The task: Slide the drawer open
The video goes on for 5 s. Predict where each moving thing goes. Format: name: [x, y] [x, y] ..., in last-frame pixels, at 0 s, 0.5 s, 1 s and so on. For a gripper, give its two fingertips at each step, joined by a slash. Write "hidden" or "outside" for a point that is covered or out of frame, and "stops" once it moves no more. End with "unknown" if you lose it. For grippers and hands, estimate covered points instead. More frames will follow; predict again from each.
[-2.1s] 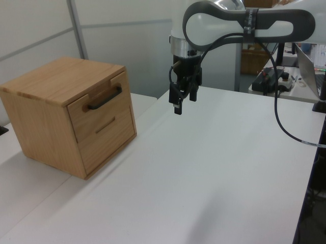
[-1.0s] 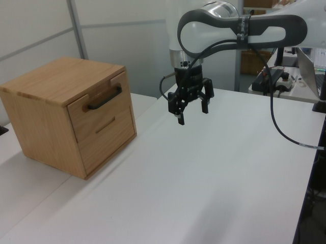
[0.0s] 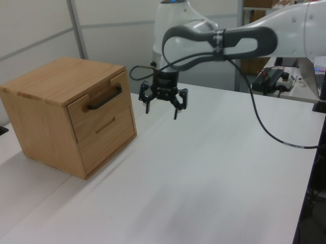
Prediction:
wooden drawer with black handle: [78, 100] [78, 100] [78, 100] [78, 100] [78, 100] [78, 100] [84, 102] [96, 105] [105, 107] [118, 111] [126, 113]
gripper: [174, 118]/[148, 112] [146, 112]/[125, 99] [126, 102]/[111, 84] [118, 106]/[106, 89] [109, 103]/[105, 96] [106, 103]/[104, 99] [112, 104]/[110, 100] [129, 109]/[126, 105] [140, 111]/[136, 108] [158, 116]/[154, 113] [169, 116]/[165, 114]

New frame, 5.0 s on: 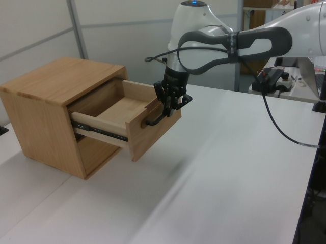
gripper: [169, 116]/[165, 114] [177, 108]/[169, 103] [195, 106]/[172, 99] [207, 104]/[180, 108] [208, 98]/[191, 110] [205, 100]/[190, 113] [202, 103]/[189, 117] [201, 104]/[188, 118] stops

